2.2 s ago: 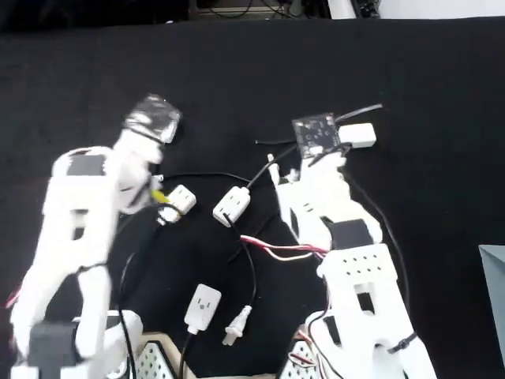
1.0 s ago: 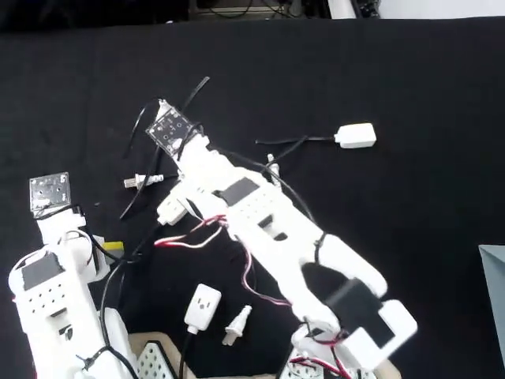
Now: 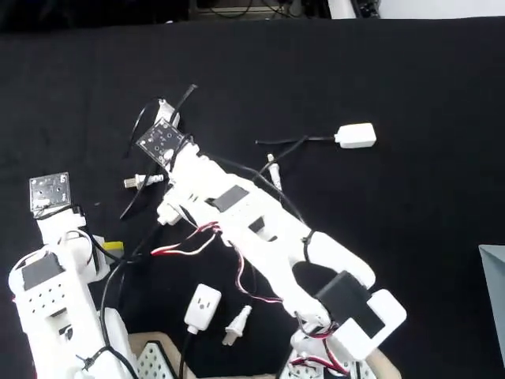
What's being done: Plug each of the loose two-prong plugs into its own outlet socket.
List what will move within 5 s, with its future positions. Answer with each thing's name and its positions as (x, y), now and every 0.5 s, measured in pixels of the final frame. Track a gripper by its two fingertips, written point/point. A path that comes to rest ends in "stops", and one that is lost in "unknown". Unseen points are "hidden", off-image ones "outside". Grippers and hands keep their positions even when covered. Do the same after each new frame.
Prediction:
white outlet socket with black cord: (176, 205) (176, 205) (176, 205) (177, 205) (177, 205) (178, 205) hidden hidden (228, 105) stops
right gripper: (169, 196)/(178, 188) (170, 200)/(179, 192) (172, 201)/(181, 193) (175, 202)/(184, 193) (175, 205)/(189, 195) (176, 205)/(187, 197) (203, 155)/(214, 148) (219, 121)/(233, 113) (223, 104)/(242, 97) (263, 141)/(284, 135) (296, 193)/(316, 190)

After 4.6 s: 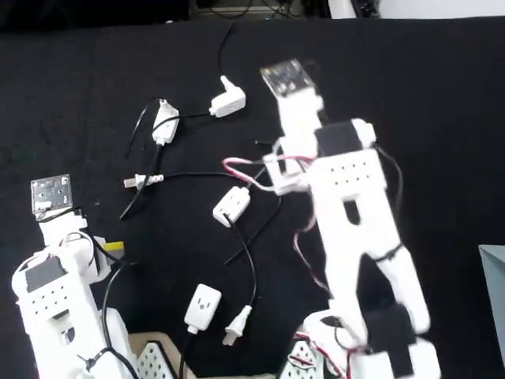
white two-prong plug with black cord: (275, 173) (275, 173) (275, 173) (275, 173) (281, 174) (307, 178) hidden hidden hidden (314, 227) (314, 227)
right gripper: (273, 152)/(294, 145) (301, 204)/(322, 201) (286, 188)/(306, 184) (271, 181)/(289, 177) (278, 178)/(288, 175) (305, 184)/(314, 183) (312, 193)/(320, 197) (318, 206)/(324, 208) (319, 224)/(325, 218) (315, 232)/(319, 219) (313, 234)/(316, 218)

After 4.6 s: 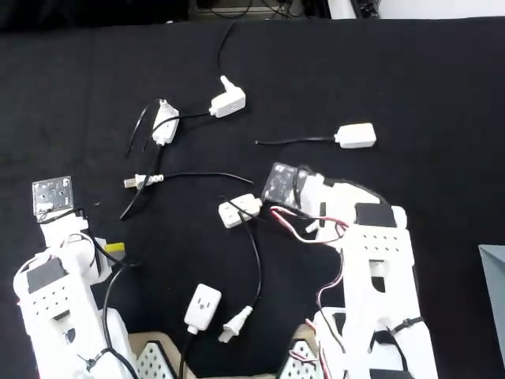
white two-prong plug with black cord: (314, 227) (314, 227) (314, 227) (314, 227) (314, 225) (311, 218) (291, 197) (261, 166) (221, 178) (199, 204) (201, 225)
left gripper: (125, 247)/(116, 247) (125, 247)/(116, 247) (125, 247)/(116, 247) (125, 247)/(116, 247) (125, 247)/(116, 247) (125, 247)/(116, 247) (125, 240)/(116, 240) (128, 205)/(117, 204) (150, 175)/(129, 174) (179, 165)/(149, 163) (199, 177)/(166, 170)
right gripper: (313, 233)/(317, 219) (312, 234)/(316, 218) (312, 234)/(315, 217) (311, 235)/(314, 216) (312, 232)/(315, 219) (310, 223)/(314, 214) (288, 204)/(297, 196) (253, 168)/(266, 163) (211, 181)/(225, 174) (188, 208)/(201, 199) (189, 229)/(201, 219)

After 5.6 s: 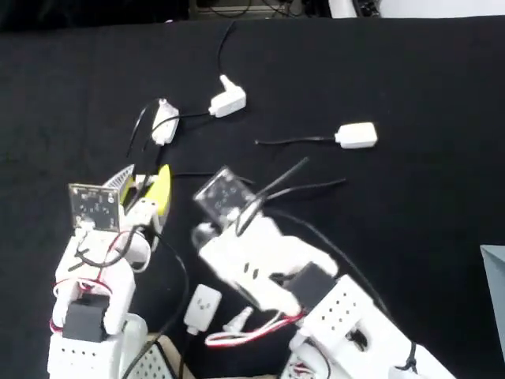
white outlet socket with black cord: hidden (240, 210) hidden hidden (240, 210) hidden hidden hidden hidden hidden (224, 152)
white two-prong plug with black cord: (207, 230) (259, 191) hidden hidden hidden hidden hidden hidden hidden hidden hidden
left gripper: (166, 164)/(134, 164) (157, 173)/(124, 174) (145, 176)/(122, 178) (133, 178)/(120, 181) stops
right gripper: (194, 232)/(207, 223) (245, 190)/(260, 185) (239, 193)/(252, 187) (233, 195)/(244, 189) (235, 205)/(246, 200) (231, 208)/(242, 201) (229, 211)/(240, 204) (227, 211)/(238, 204) (226, 181)/(237, 174) (215, 151)/(226, 144) (213, 153)/(230, 142)

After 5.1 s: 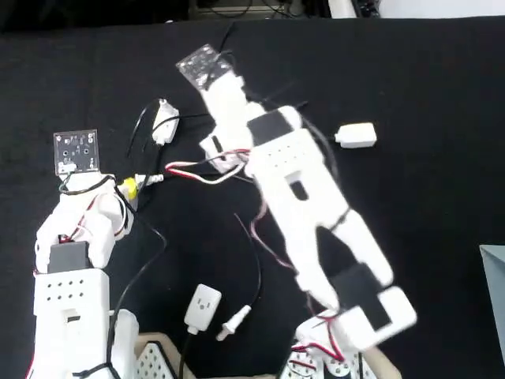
white two-prong plug with black cord: (233, 323) (233, 323) (233, 323) (233, 323) (234, 322) (254, 296) (285, 252) (305, 226) stops
right gripper: (213, 154)/(231, 142) (249, 200)/(267, 191) (260, 233)/(279, 225) (240, 243)/(259, 234) (245, 253)/(258, 246) (258, 238)/(268, 232) (273, 206)/(281, 199) (279, 188)/(291, 176) (287, 214)/(303, 203) (295, 227)/(313, 220) (298, 230)/(315, 224)

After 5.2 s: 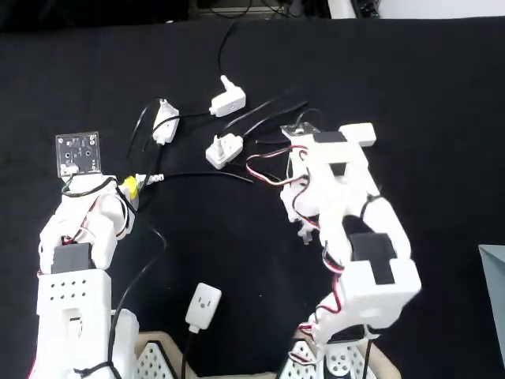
white two-prong plug with black cord: (305, 226) (306, 226) (308, 208) (277, 172) (238, 180) (209, 206) (214, 223) (237, 213) (261, 202) (284, 192) (302, 185)
left gripper: (133, 177)/(121, 180) (133, 177)/(121, 180) (133, 177)/(121, 180) (133, 177)/(121, 180) (168, 154)/(137, 155) (196, 158)/(165, 156) (211, 181)/(181, 171) (191, 185)/(162, 179) (170, 190)/(144, 187) (174, 216)/(149, 210) (205, 262)/(181, 246)
right gripper: (298, 231)/(315, 226) (301, 230)/(312, 226) (302, 210)/(313, 207) (269, 177)/(282, 171) (226, 183)/(240, 176) (198, 212)/(211, 203) (203, 226)/(215, 216) (226, 214)/(239, 206) (250, 202)/(263, 195) (273, 191)/(286, 186) (290, 183)/(304, 180)

